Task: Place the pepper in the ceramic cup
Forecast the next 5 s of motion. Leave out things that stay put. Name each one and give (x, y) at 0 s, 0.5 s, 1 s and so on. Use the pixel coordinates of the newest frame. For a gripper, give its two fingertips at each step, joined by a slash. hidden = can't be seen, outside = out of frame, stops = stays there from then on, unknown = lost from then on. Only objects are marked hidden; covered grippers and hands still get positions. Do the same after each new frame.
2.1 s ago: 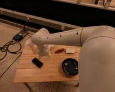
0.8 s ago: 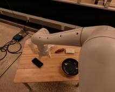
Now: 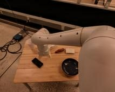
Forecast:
robot's right gripper: (40, 61)/(52, 60) (41, 61)/(52, 60) (45, 57)/(56, 58) (50, 54)/(59, 55) (51, 53)/(60, 53) (53, 54)/(61, 51) (54, 54)/(61, 49) (54, 54)/(59, 49) (55, 54)/(59, 48) (55, 54)/(59, 48) (56, 55)/(60, 49)

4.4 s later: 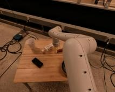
red pepper: (60, 51) (60, 51) (60, 51) (59, 51) hidden (58, 47) (55, 45) (50, 43) (44, 42) (39, 39) (34, 37)
robot's right gripper: (55, 54)/(59, 48) (56, 55)/(59, 49) (57, 56)/(60, 50) (57, 55)/(60, 50) (59, 53)/(60, 51) (58, 50)/(59, 49) (55, 47)/(55, 47) (50, 46)/(51, 45) (44, 44)/(45, 43) (39, 41)/(39, 41) (34, 39)/(34, 39)

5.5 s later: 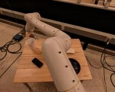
red pepper: (29, 35) (25, 33) (25, 33) (25, 33) (25, 33) (25, 34) (26, 35) (27, 36) (27, 38) (28, 39) (28, 40)
robot's right gripper: (28, 37)/(29, 36) (25, 36)/(25, 35) (25, 36)/(25, 35) (25, 36)/(25, 35) (25, 36)/(25, 35) (25, 36)/(25, 35) (25, 37)/(25, 37) (26, 38)/(26, 38) (26, 40)/(26, 39) (26, 43)/(28, 38) (25, 44)/(29, 37)

